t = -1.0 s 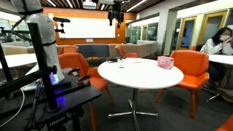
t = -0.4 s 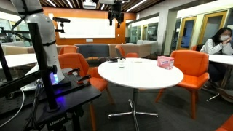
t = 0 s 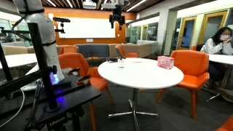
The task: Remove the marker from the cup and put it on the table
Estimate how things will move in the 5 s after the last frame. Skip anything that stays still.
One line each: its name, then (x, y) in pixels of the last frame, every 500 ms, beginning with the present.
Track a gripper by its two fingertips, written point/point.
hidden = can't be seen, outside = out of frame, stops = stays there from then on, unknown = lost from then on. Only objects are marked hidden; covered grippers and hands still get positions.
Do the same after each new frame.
gripper: (120, 30)/(113, 29) (121, 45)/(113, 43) (126, 52)/(117, 52) (125, 54)/(117, 53) (127, 54)/(119, 54) (124, 57)/(118, 57) (123, 59)/(119, 59) (122, 60)/(119, 60) (122, 62)/(120, 62) stops

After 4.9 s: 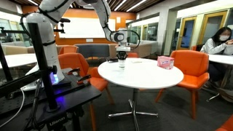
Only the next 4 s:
marker with dark cap: (122, 62) (121, 58) (120, 55) (114, 56) (110, 59) (110, 63) (111, 65) stops
gripper: (123, 62)/(121, 62) (121, 58)/(120, 58) (121, 53)/(120, 53) (115, 54)/(113, 54) (111, 58)/(109, 58) (111, 64)/(110, 63) (112, 64)/(111, 64) (115, 64)/(110, 63) (117, 60)/(110, 60)

